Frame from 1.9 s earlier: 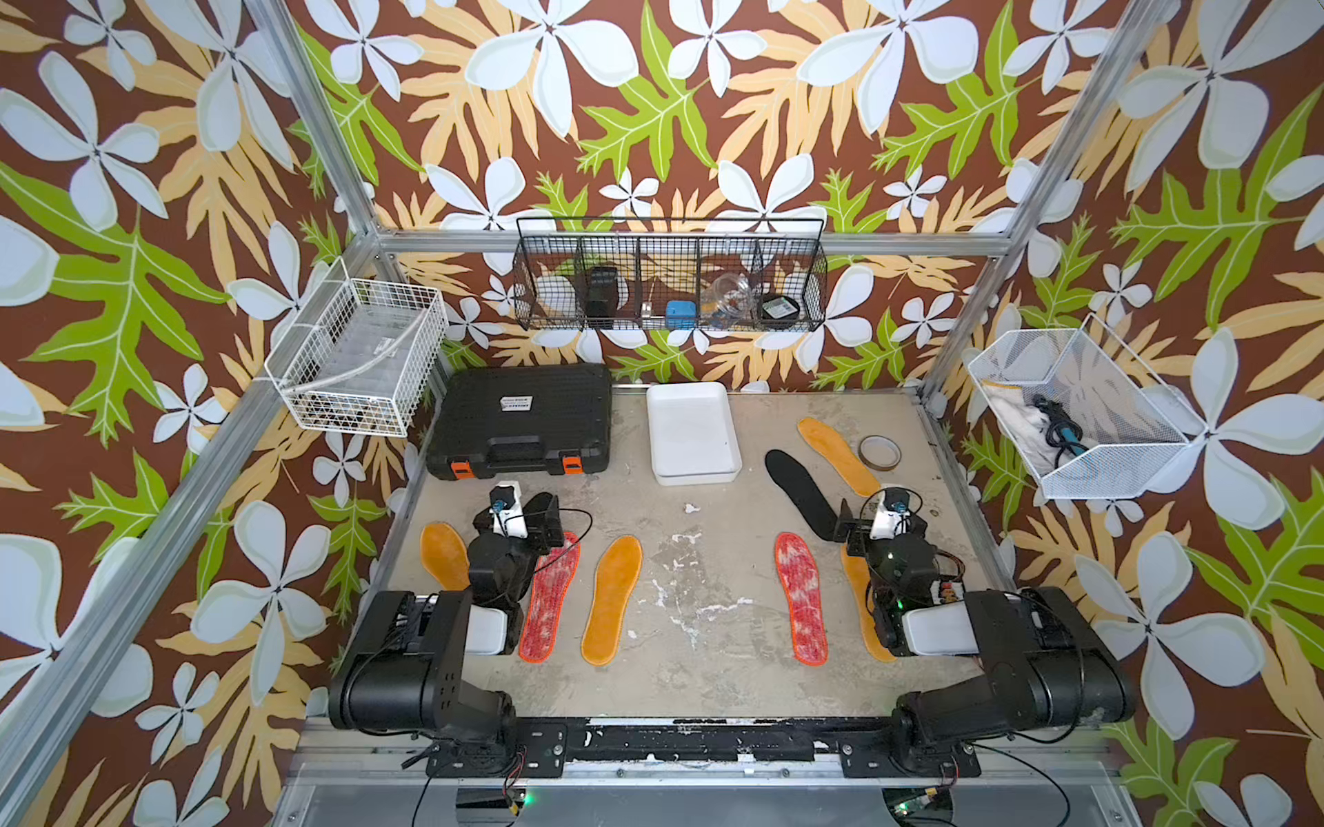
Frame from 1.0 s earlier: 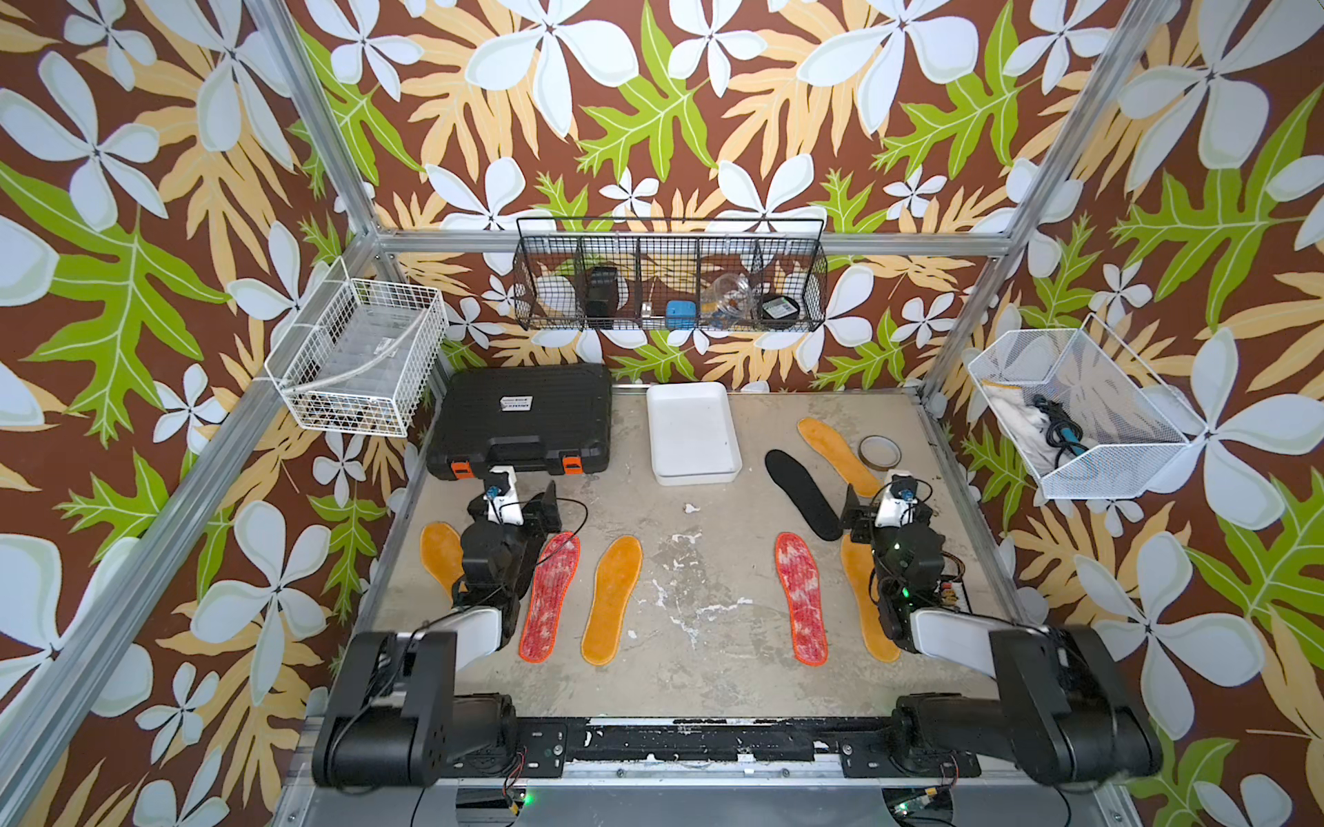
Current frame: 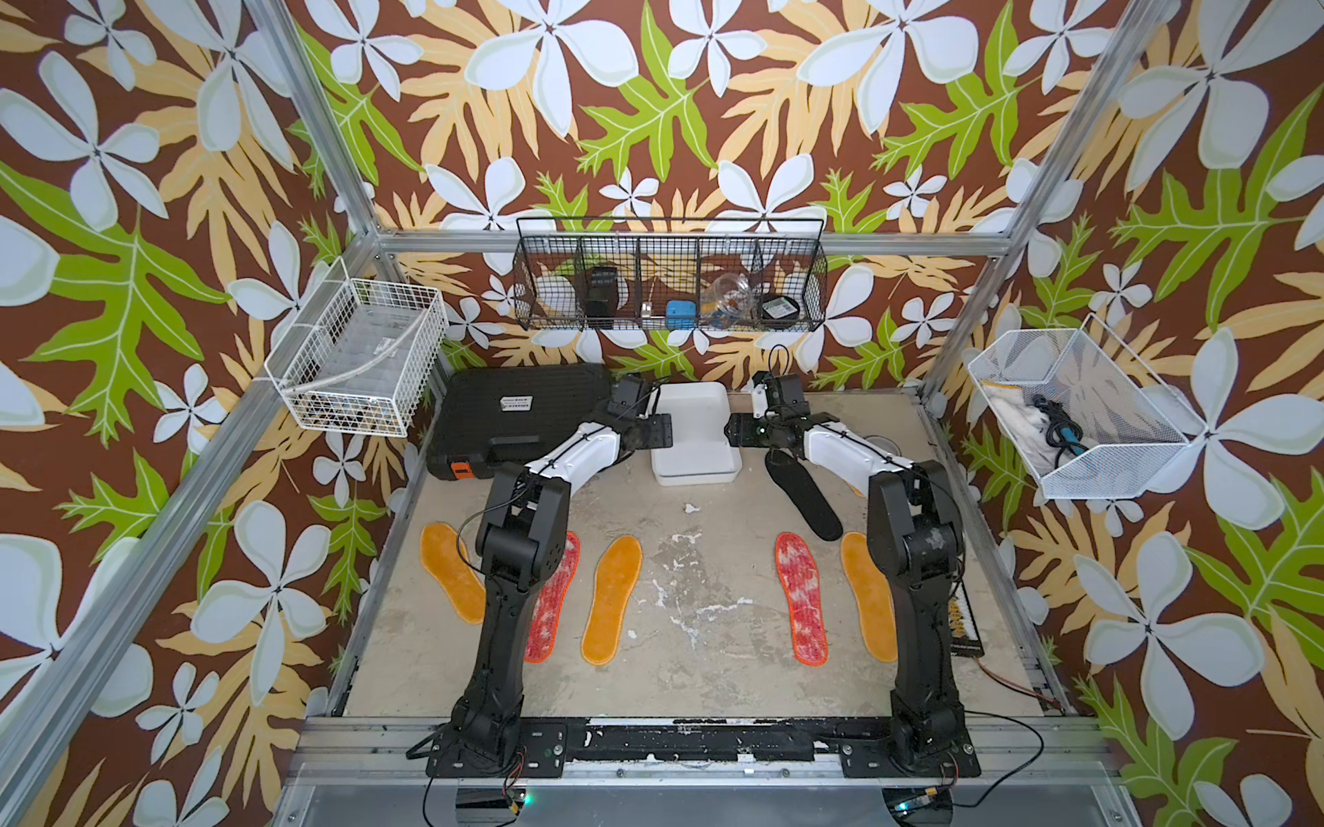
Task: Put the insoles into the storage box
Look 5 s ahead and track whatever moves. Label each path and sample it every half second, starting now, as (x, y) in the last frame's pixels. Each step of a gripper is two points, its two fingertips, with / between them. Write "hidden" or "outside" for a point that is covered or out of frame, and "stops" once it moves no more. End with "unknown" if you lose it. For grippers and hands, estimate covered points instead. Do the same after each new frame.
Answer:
white storage box: (693, 432) (693, 432) (698, 446) (698, 541) (702, 585) stops
robot's left gripper: (633, 432)/(670, 430) (640, 446)/(662, 445) (652, 443)/(657, 443) (640, 543)/(646, 543) (640, 576)/(652, 577) (648, 562)/(666, 564) (647, 545)/(670, 548) (645, 532)/(672, 536) (589, 576)/(638, 582) (576, 593)/(629, 596) (584, 601)/(632, 605)
robot's right gripper: (723, 429)/(753, 430) (721, 441)/(738, 439) (732, 444)/(734, 444) (744, 561)/(747, 561) (746, 605)/(756, 605) (731, 600)/(759, 601) (732, 585)/(782, 586) (761, 570)/(812, 569) (747, 596)/(794, 581) (735, 604)/(774, 571) (736, 599)/(777, 567)

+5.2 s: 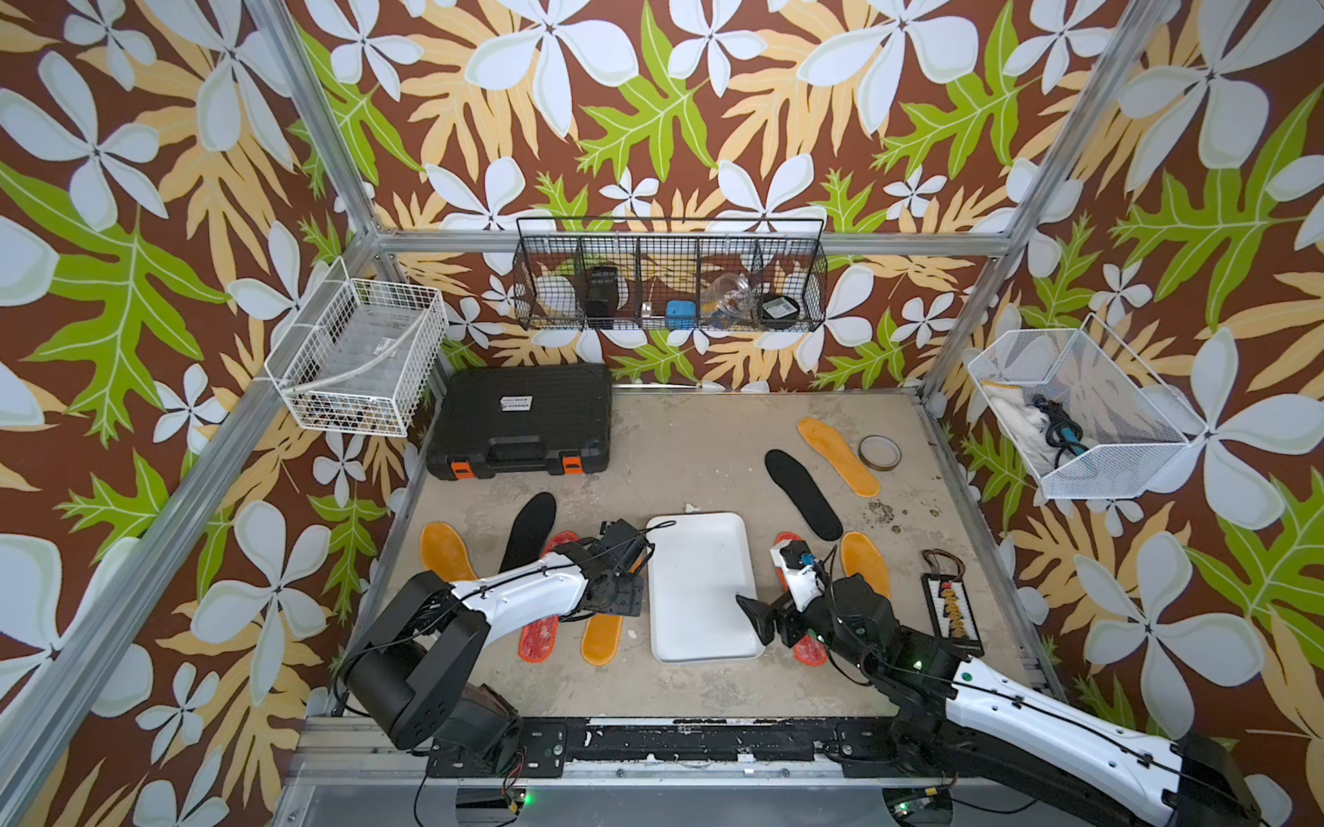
orange insole: (612, 598) (611, 589) (613, 580) (645, 570) (673, 586) stops
robot's left gripper: (588, 598)/(632, 603) (597, 593)/(626, 595) (590, 569)/(621, 570) (623, 549)/(656, 548) (661, 579)/(692, 577) (661, 592)/(695, 590) (659, 574)/(703, 573) (645, 534)/(696, 538) (626, 558)/(678, 569) stops
robot's right gripper: (737, 598)/(778, 566) (739, 589)/(782, 559) (740, 579)/(784, 550) (753, 559)/(803, 536) (756, 560)/(807, 540) (758, 561)/(810, 541) (768, 559)/(822, 544) (821, 534)/(875, 544) (837, 571)/(890, 591) (842, 582)/(889, 600) (829, 578)/(880, 596)

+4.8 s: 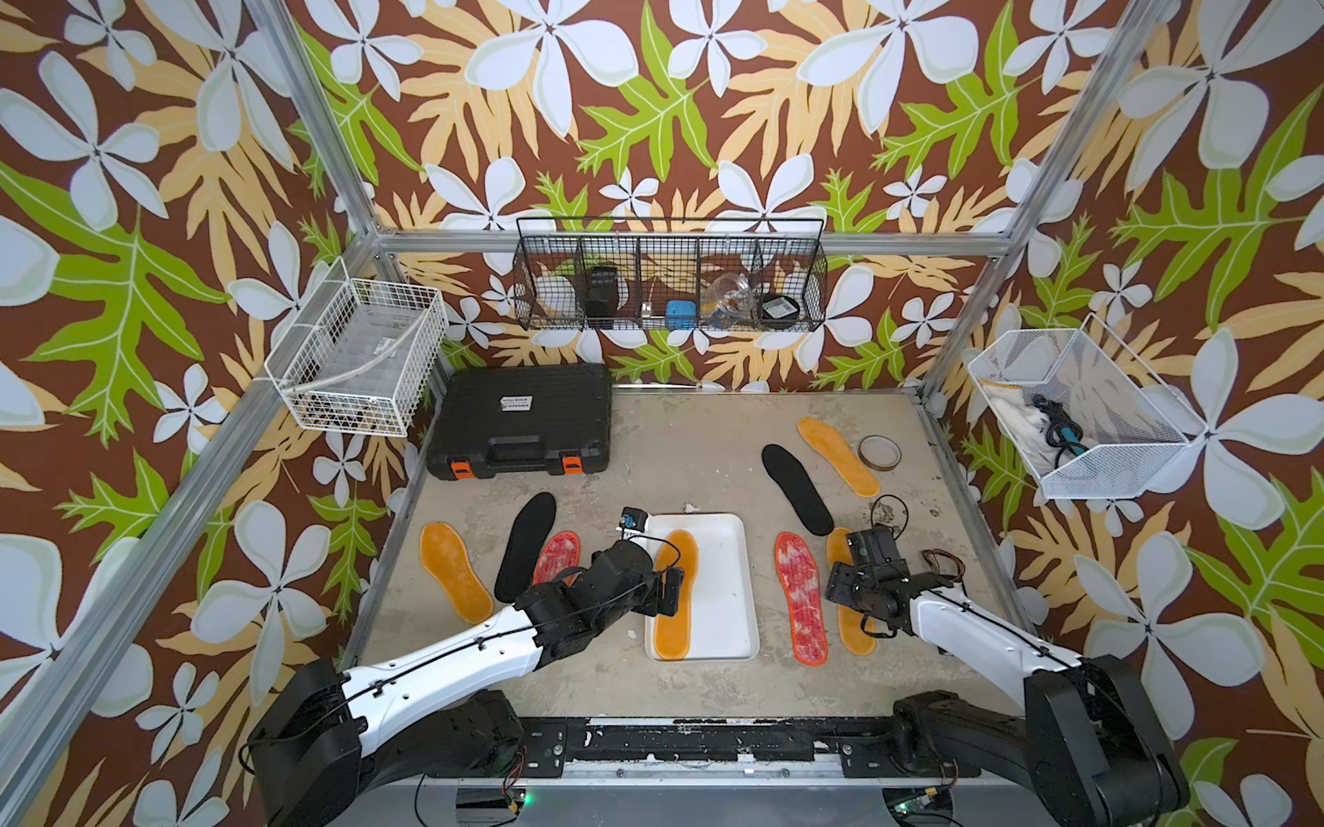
orange insole: (850, 591) (849, 591) (847, 591) (840, 590) (834, 584) (837, 580) (825, 560) (790, 554) (742, 565) (720, 573) (720, 575)
robot's left gripper: (631, 561)/(682, 574) (633, 560)/(684, 574) (630, 557)/(682, 569) (609, 549)/(663, 554) (610, 553)/(664, 558) (609, 552)/(663, 558) (608, 551)/(662, 556) (596, 553)/(649, 553) stops
robot's right gripper: (833, 583)/(869, 597) (827, 581)/(878, 598) (832, 580)/(863, 589) (830, 571)/(867, 582) (818, 582)/(854, 590) (827, 579)/(855, 585) (826, 559)/(855, 565) (747, 554)/(777, 554) (712, 563)/(740, 563) (704, 571)/(737, 573) (691, 560)/(732, 559)

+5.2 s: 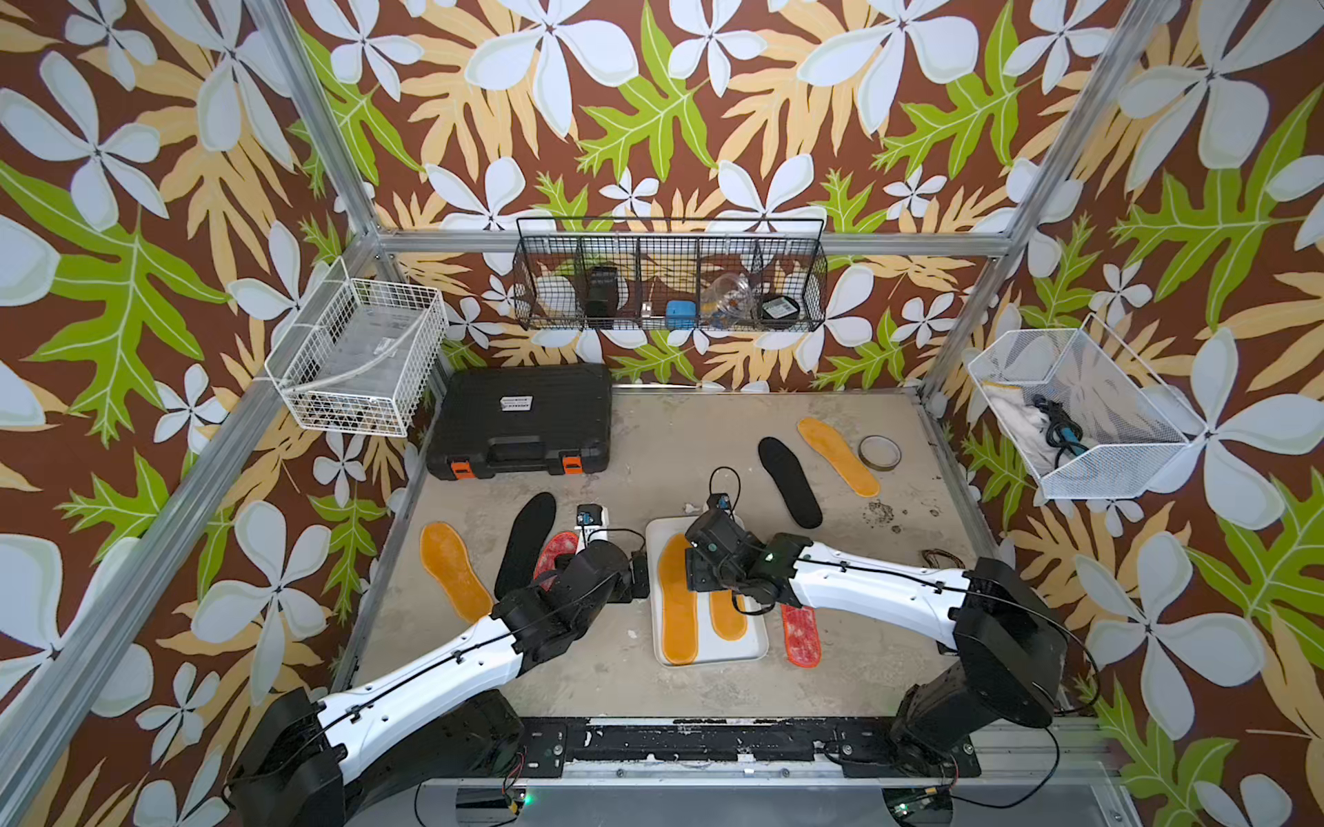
robot's right gripper: (686, 566)/(722, 563) (668, 585)/(702, 579) (657, 582)/(691, 576) (695, 576)/(735, 568) (691, 575)/(728, 569) (704, 582)/(736, 577) (699, 577)/(739, 572) (715, 541)/(748, 537) (689, 541)/(720, 533) (691, 550)/(719, 542) (703, 523)/(739, 516)

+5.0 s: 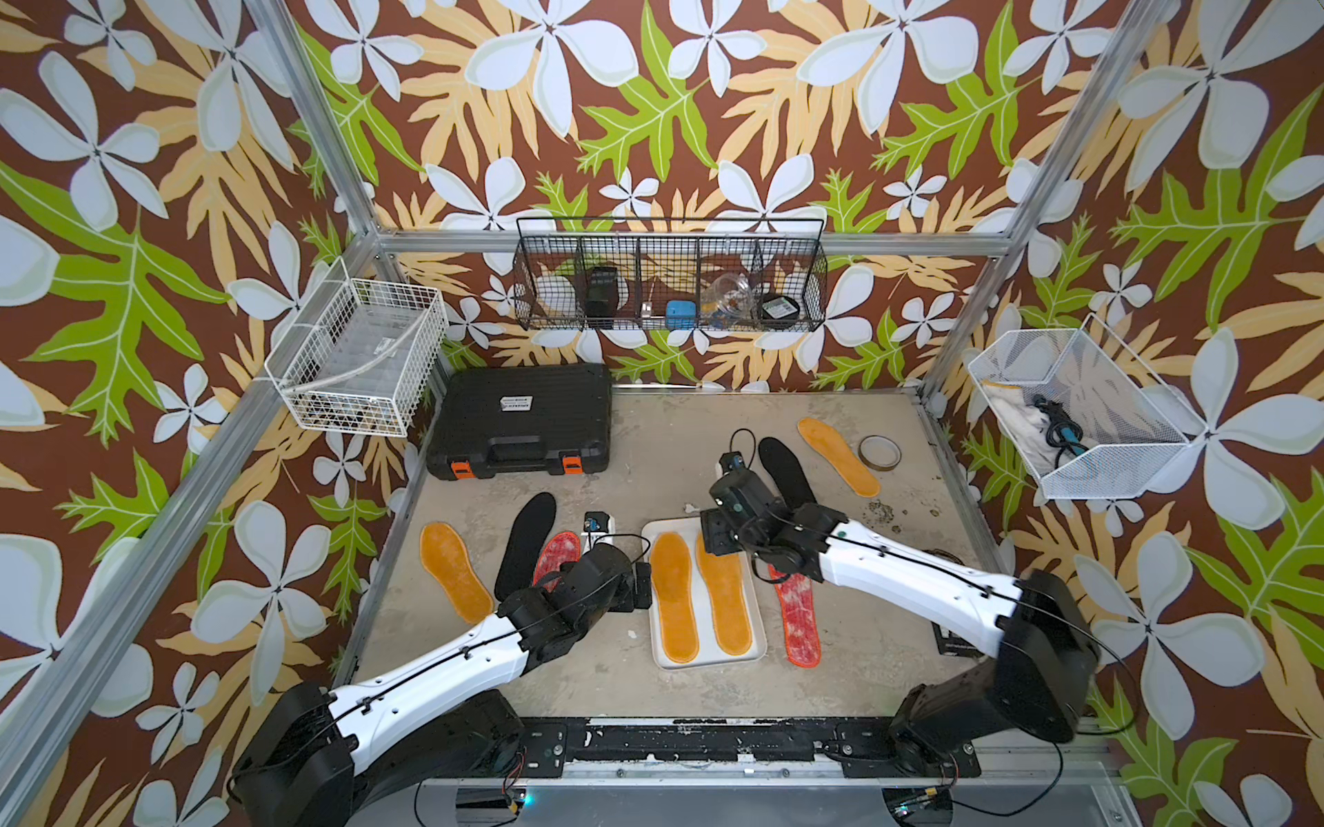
red patterned insole: (548, 595) (548, 595) (548, 595) (549, 595) (552, 596) (567, 600) (572, 609) (582, 600) (595, 572) (622, 554) (664, 562)
robot's left gripper: (596, 568)/(649, 569) (606, 573)/(655, 580) (604, 574)/(653, 581) (535, 560)/(586, 540) (524, 592)/(572, 569) (546, 595)/(592, 579) (546, 611)/(599, 602) (571, 607)/(607, 604) (578, 573)/(609, 568) (606, 535)/(636, 526) (651, 565)/(682, 555)
robot's right gripper: (703, 523)/(739, 516) (775, 566)/(818, 566) (778, 588)/(821, 589) (776, 565)/(821, 565) (802, 513)/(856, 515) (799, 499)/(854, 499) (795, 496)/(850, 496) (795, 494)/(850, 495) (787, 498)/(841, 497) stops

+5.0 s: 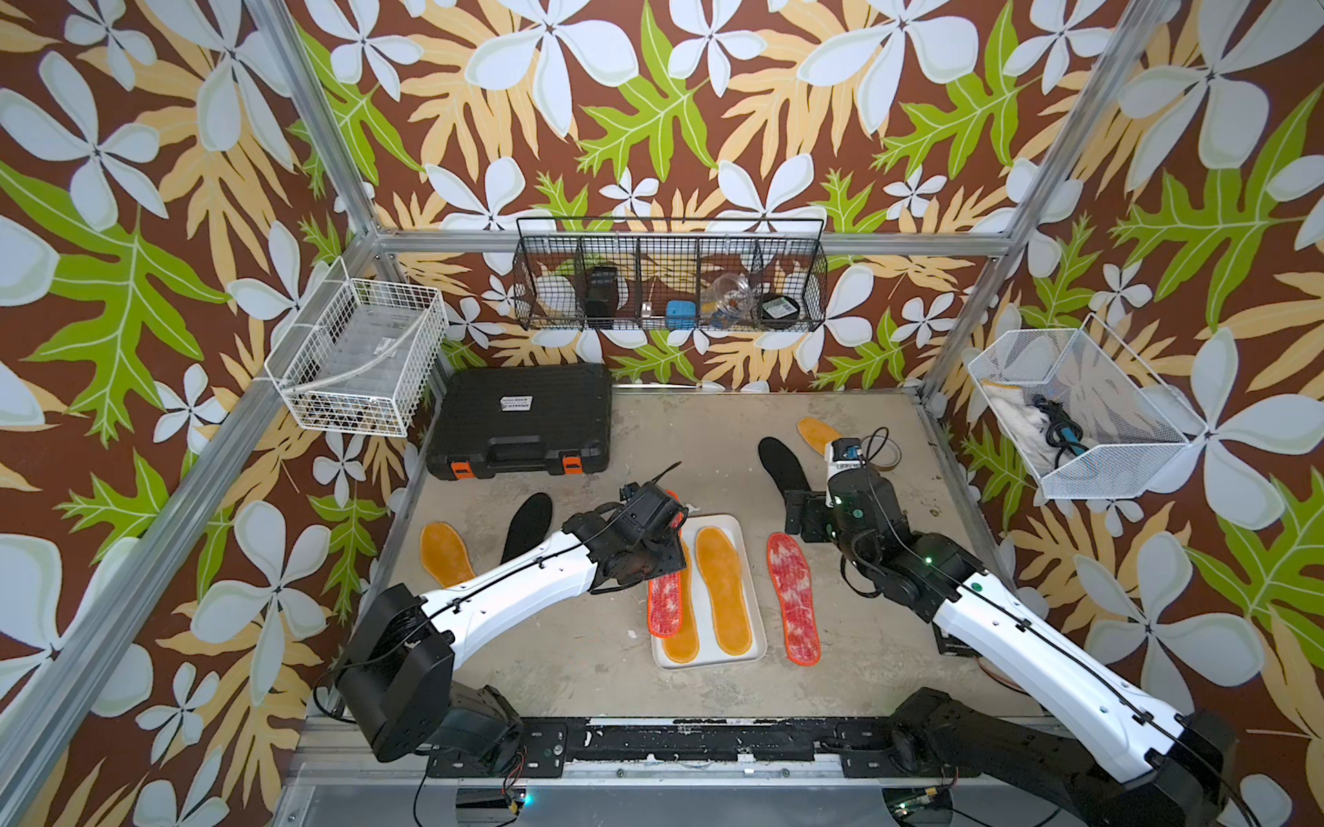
red patterned insole: (664, 562) (670, 587) stops
red patterned insole: (794, 598) (794, 598) (794, 598) (794, 598) (794, 598) (794, 598) (794, 598) (792, 596) (791, 590) (797, 583) (780, 554)
robot's left gripper: (651, 565)/(682, 555) (657, 583)/(689, 571) (649, 587)/(690, 572) (648, 532)/(691, 521) (621, 563)/(667, 574) (631, 563)/(676, 575) (631, 565)/(676, 577) (627, 565)/(672, 576) (624, 562)/(670, 572) stops
robot's right gripper: (786, 495)/(839, 494) (786, 499)/(839, 499) (785, 501)/(838, 500) (778, 520)/(829, 517) (777, 589)/(827, 587) (777, 593)/(822, 590) (769, 593)/(814, 589) (770, 588)/(810, 587) (775, 583)/(805, 582) (777, 570)/(808, 568) (758, 539)/(789, 536)

